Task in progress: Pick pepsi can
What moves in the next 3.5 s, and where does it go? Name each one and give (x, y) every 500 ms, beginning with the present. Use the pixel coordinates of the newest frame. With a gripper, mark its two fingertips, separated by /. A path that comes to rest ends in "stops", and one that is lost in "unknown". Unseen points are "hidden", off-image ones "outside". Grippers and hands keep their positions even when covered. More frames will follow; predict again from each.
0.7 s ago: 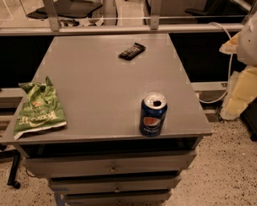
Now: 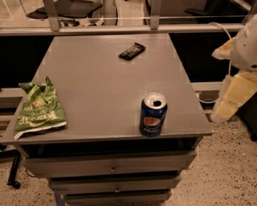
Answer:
blue pepsi can: (153, 115) (153, 115) (153, 115) (150, 117) (147, 119) (146, 120) (147, 98) (148, 76)
robot gripper: (213, 54)/(214, 119) (185, 70)/(183, 130) (157, 85)/(151, 141) (138, 91)/(131, 128) (133, 97)/(128, 121) (133, 99)/(129, 118) (135, 77)/(131, 94) (137, 55)/(134, 70)

